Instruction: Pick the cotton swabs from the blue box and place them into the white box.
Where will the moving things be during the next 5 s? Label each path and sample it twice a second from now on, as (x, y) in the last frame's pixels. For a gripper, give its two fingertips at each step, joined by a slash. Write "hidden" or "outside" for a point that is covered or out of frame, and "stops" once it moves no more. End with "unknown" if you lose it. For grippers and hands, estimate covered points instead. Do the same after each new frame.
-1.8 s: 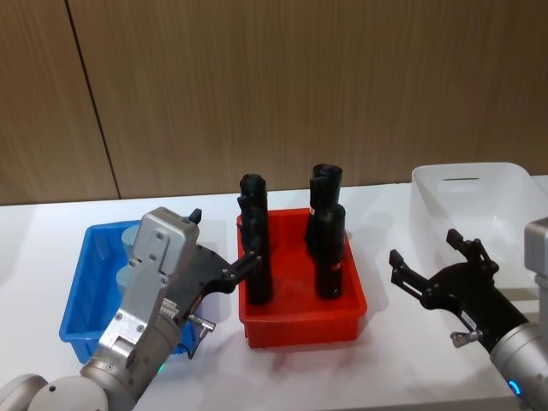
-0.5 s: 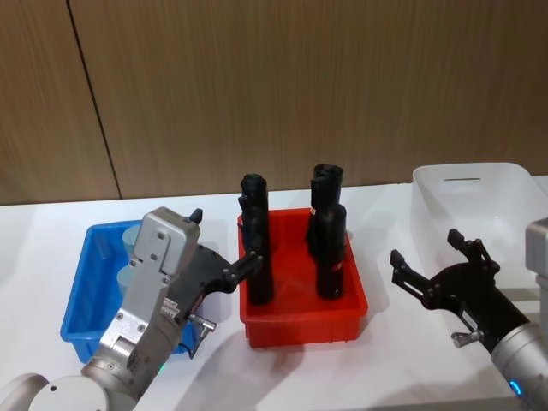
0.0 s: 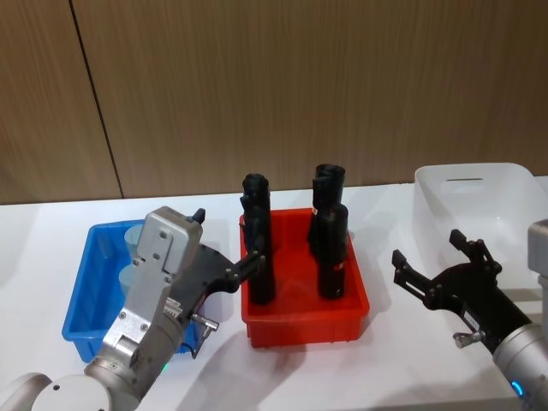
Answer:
cotton swab jar with blue lid: (137, 293) hidden hidden (137, 293) (137, 293) (137, 293) (138, 293) (143, 288) (158, 263) (172, 238) (193, 216)
robot's left gripper: (198, 219)/(254, 244) (187, 230)/(242, 252) (143, 247)/(197, 263) (105, 263)/(157, 273) (95, 269)/(144, 276) (103, 270)/(150, 278) (114, 270)/(159, 280) (125, 275)/(155, 281) (122, 259)/(152, 268) (139, 219)/(171, 232) (178, 189)/(207, 207)

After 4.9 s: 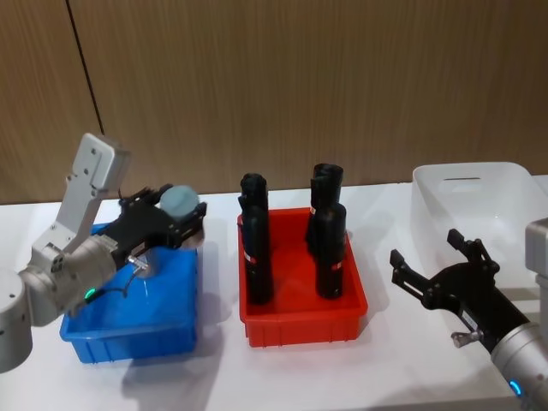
cotton swab jar with blue lid: (183, 218) (230, 209) (276, 201) (313, 195) (319, 195) (325, 195) (326, 195) (328, 195) (324, 194) (321, 196) (320, 199)
robot's left gripper: (169, 194)/(200, 211) (218, 172)/(246, 194) (277, 165)/(300, 190) (306, 164)/(327, 190) (316, 164)/(335, 189) stops
robot's right gripper: (394, 253)/(449, 233) (394, 253)/(449, 233) (394, 253)/(449, 233) (393, 253)/(449, 233) (377, 258)/(430, 233) (355, 255)/(404, 224) (348, 241)/(395, 209) (336, 234)/(381, 202) (325, 233)/(369, 199) (322, 237)/(365, 202) (328, 249)/(371, 214)

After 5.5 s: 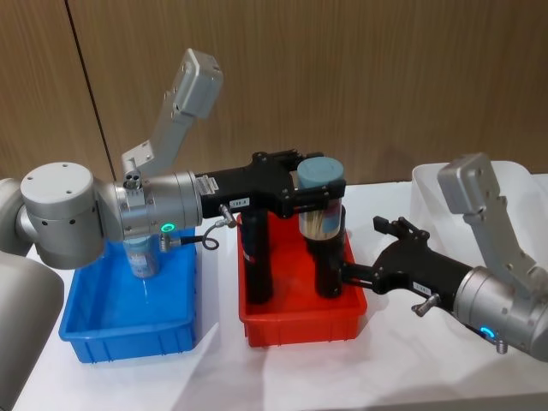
cotton swab jar with blue lid: (320, 198) (321, 197) (323, 197) (320, 197) (320, 197) (320, 197) (320, 196) (321, 194) (331, 200) (363, 212) (419, 215)
robot's right gripper: (332, 256)/(374, 221) (328, 249)/(370, 217) (318, 242)/(359, 211) (306, 239)/(348, 208) (300, 235)/(341, 205) (297, 227)/(334, 201) (300, 218)/(326, 200) (299, 215)/(326, 197) (305, 220)/(331, 203) (342, 231)/(369, 218) (400, 223)/(428, 214)

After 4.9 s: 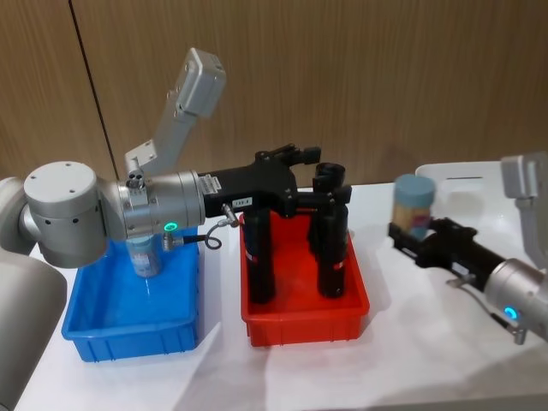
cotton swab jar with blue lid: (412, 210) (446, 235) (480, 260) (507, 280) stops
robot's left gripper: (314, 158)/(343, 196) (314, 158)/(343, 196) (314, 158)/(343, 196) (314, 158)/(343, 196) (304, 165)/(336, 202) (284, 178)/(322, 214) (261, 190)/(304, 224) (239, 200)/(287, 232) (214, 212)/(266, 240) (198, 218)/(253, 244) (197, 218)/(253, 244)
robot's right gripper: (390, 225)/(418, 216) (452, 213)/(481, 207) (474, 215)/(513, 208) (478, 215)/(526, 207) (468, 219)/(516, 210) (443, 230)/(492, 217) (417, 242)/(468, 225) (397, 251)/(451, 232) (393, 253)/(449, 233) (394, 253)/(449, 233) (374, 252)/(426, 229)

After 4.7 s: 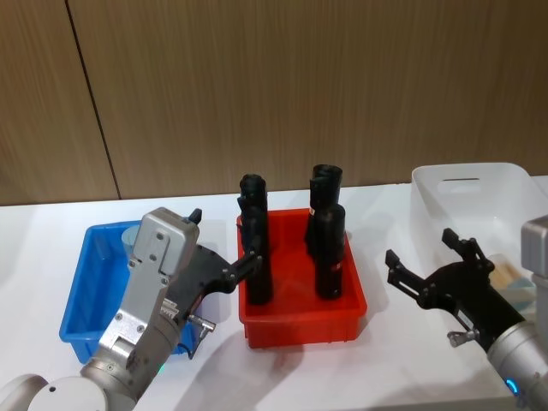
black garbage bag roll: (330, 251) (330, 251) (330, 251) (330, 251) (330, 251) (330, 251) (330, 251) (330, 251) (331, 251) (333, 247) (334, 232)
robot's right gripper: (390, 253)/(444, 232) (365, 251)/(415, 226) (347, 243)/(392, 216) (337, 239)/(379, 212) (323, 235)/(361, 208) (315, 226)/(351, 201) (311, 222)/(346, 199) (314, 220)/(348, 198) (315, 221)/(349, 201) (319, 219)/(341, 206) (321, 207)/(338, 196)

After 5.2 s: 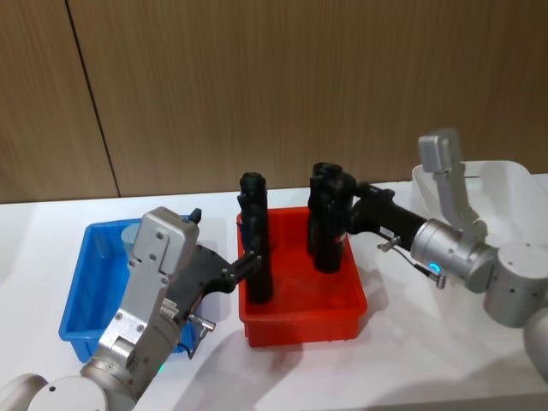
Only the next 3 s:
cotton swab jar with blue lid: hidden hidden (507, 282) (507, 282) (515, 282) (524, 283) (532, 283)
black garbage bag roll: (334, 223) (378, 185) (422, 148) (470, 158) (476, 185) (471, 215) (467, 240)
robot's right gripper: (323, 194)/(341, 183) (352, 150)/(373, 138) (413, 119)/(438, 107) (462, 124)/(489, 114) (478, 145)/(517, 133) (480, 149)/(531, 134) (482, 149)/(534, 135)

